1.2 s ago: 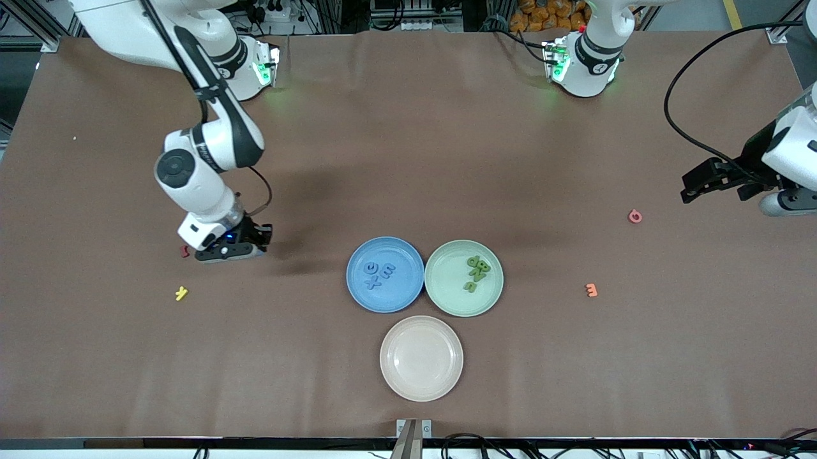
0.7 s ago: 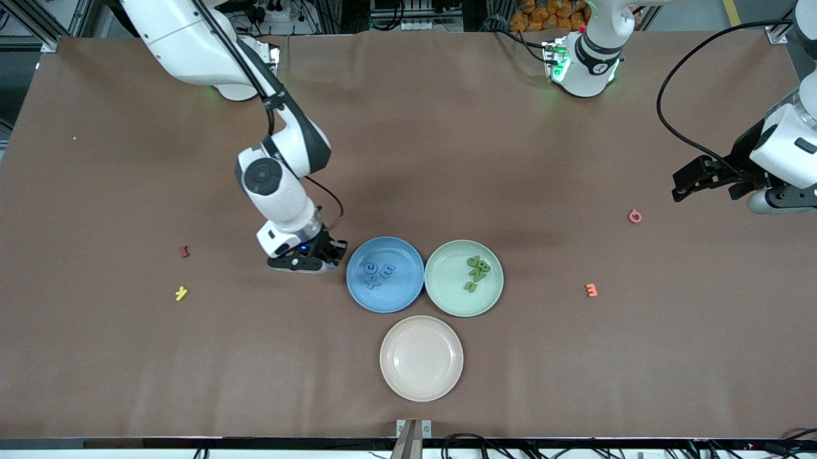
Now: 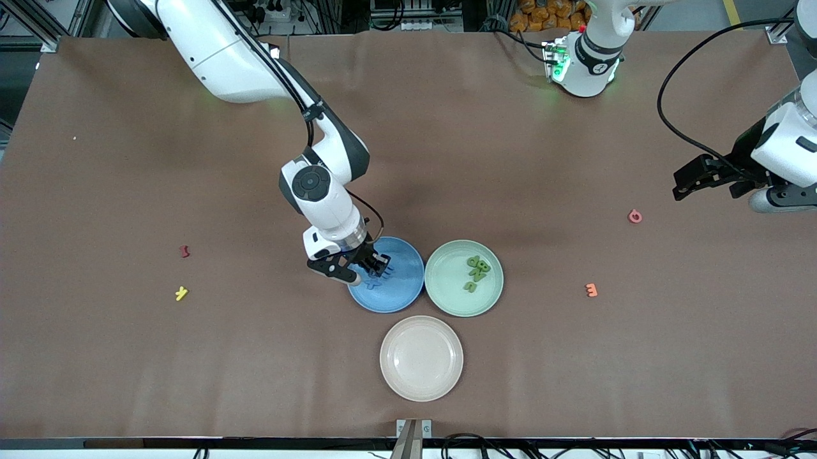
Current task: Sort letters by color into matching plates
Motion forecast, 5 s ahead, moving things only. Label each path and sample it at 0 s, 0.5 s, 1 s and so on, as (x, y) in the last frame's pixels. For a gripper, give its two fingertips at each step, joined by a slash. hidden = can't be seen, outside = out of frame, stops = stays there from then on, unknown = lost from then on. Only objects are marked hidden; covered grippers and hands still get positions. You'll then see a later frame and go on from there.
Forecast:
robot's left gripper: (677, 196)/(729, 193) (678, 196)/(730, 194) (679, 197)/(730, 194) (686, 188)/(739, 185) (681, 176)/(734, 173) (679, 177)/(733, 173) (680, 181)/(736, 177) (677, 182)/(733, 180) (672, 176)/(728, 174) stops
robot's right gripper: (370, 270)/(380, 274) (356, 271)/(380, 278) (279, 289)/(314, 292) (181, 305)/(219, 305) (80, 283)/(124, 283) (37, 221)/(87, 222) (11, 175)/(66, 179) stops

